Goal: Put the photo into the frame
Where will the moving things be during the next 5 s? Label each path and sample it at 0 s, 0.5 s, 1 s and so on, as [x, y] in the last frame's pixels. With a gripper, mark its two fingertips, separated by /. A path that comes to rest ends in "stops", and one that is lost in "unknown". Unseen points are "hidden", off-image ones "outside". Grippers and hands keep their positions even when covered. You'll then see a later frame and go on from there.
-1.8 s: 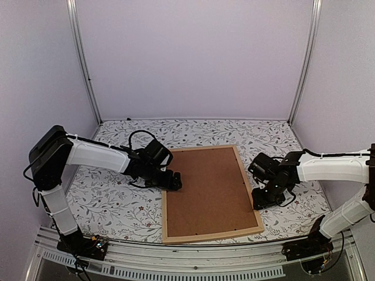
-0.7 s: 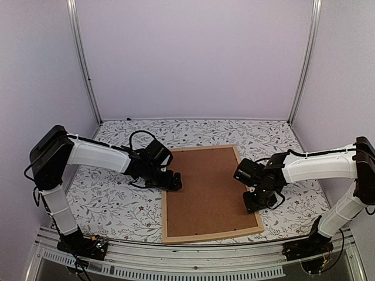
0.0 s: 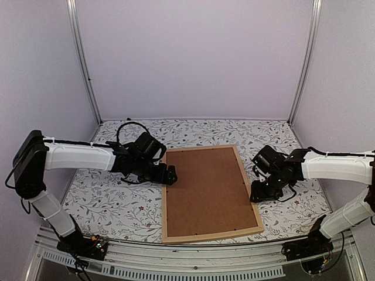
robot's left gripper: [156, 178]/[177, 180] [156, 180]/[177, 182] [156, 181]/[177, 182] [157, 181]/[177, 183] [158, 185]/[178, 187] stops
robot's right gripper: [251, 200]/[261, 199] [252, 206]/[261, 205] [252, 210]/[261, 208] [252, 211]/[261, 210] [251, 212]/[260, 210] [248, 204]/[259, 203] [252, 205]/[261, 204] [252, 209]/[261, 207] [251, 210]/[260, 208] [251, 209]/[261, 208] [257, 205]/[267, 203]

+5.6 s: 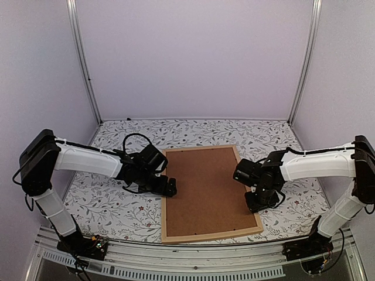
robot's left gripper: [155, 190]/[176, 193] [156, 191]/[177, 194] [157, 193]/[178, 195] [153, 191]/[175, 194] [153, 188]/[175, 191] [153, 189]/[175, 191] [150, 198]/[171, 200] [151, 213]/[166, 214] [150, 219]/[164, 220] [158, 217]/[172, 218] [162, 207]/[175, 207]
robot's right gripper: [253, 211]/[262, 208] [252, 211]/[261, 208] [252, 212]/[261, 208] [249, 206]/[258, 203] [249, 187]/[258, 186] [244, 185]/[251, 185] [246, 185]/[250, 185] [247, 184]/[251, 185] [247, 184]/[251, 185] [250, 181]/[254, 182] [256, 183]/[259, 185]

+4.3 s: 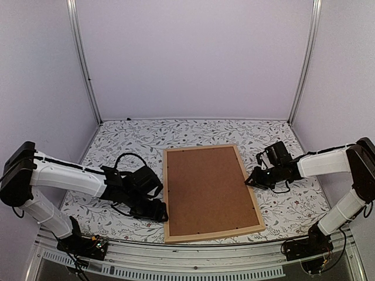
wooden picture frame with photo: [209, 190] [212, 188] [215, 187] [215, 187] [214, 187] [214, 187] [214, 187] [214, 187] [212, 184] [210, 181] [208, 177]
robot's left gripper: [153, 219]/[167, 220] [164, 211]/[177, 212] [159, 204]/[172, 205] [153, 207]/[168, 209] [155, 208]/[169, 210] [157, 208]/[172, 211] [168, 210]/[183, 213] [156, 203]/[175, 207] [155, 182]/[173, 180] [156, 182]/[173, 181] [158, 184]/[176, 186]
robot's right gripper: [247, 183]/[251, 184] [257, 181]/[260, 183] [253, 185]/[257, 187] [252, 185]/[257, 188] [252, 186]/[257, 188] [252, 186]/[257, 187] [252, 186]/[256, 188] [249, 187]/[259, 190] [248, 181]/[253, 182] [244, 175]/[248, 175] [244, 173]/[247, 173]

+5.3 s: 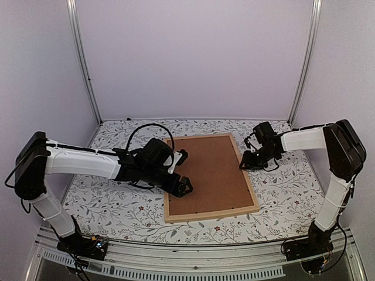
wooden picture frame with photo: [207, 175] [207, 175] [207, 175] [207, 175] [206, 174] [205, 172] [204, 169] [203, 164] [202, 161] [200, 158] [201, 125]
robot's left gripper: [176, 182]/[193, 190] [214, 198]/[224, 215] [223, 208]/[226, 216] [224, 211]/[225, 214] [224, 206]/[225, 209] [222, 206]/[223, 209] [216, 195]/[224, 212] [211, 186]/[221, 209] [206, 185]/[209, 196] [204, 180]/[205, 187] [214, 124]/[218, 132]
robot's right gripper: [240, 167]/[246, 168] [245, 156]/[257, 157] [252, 181]/[264, 181] [250, 190]/[262, 192] [247, 192]/[259, 196] [245, 194]/[250, 198] [246, 189]/[250, 193] [246, 179]/[250, 182] [246, 175]/[249, 179] [253, 161]/[259, 167] [274, 130]/[281, 136]

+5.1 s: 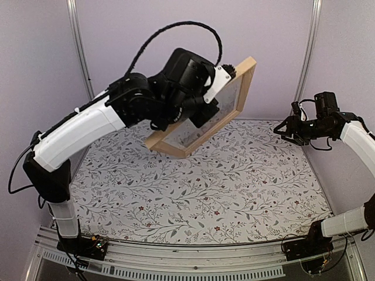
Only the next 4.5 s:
wooden picture frame with photo: [202, 111] [170, 112] [180, 143] [192, 155] [193, 167] [194, 172] stops
robot's left gripper: [206, 95]/[212, 101] [145, 85]/[149, 83] [143, 122]/[145, 118] [155, 138]/[157, 134] [150, 164]/[158, 153] [140, 170]/[151, 161] [109, 130]/[126, 125] [90, 134]/[111, 128] [87, 134]/[107, 128] [87, 133]/[107, 127]
robot's right gripper: [275, 131]/[282, 137] [274, 132]/[281, 138] [271, 139]/[278, 144] [268, 146]/[275, 152] [267, 151]/[274, 156] [268, 154]/[276, 159] [273, 147]/[287, 152] [278, 136]/[294, 141] [283, 134]/[299, 138] [283, 134]/[299, 137]

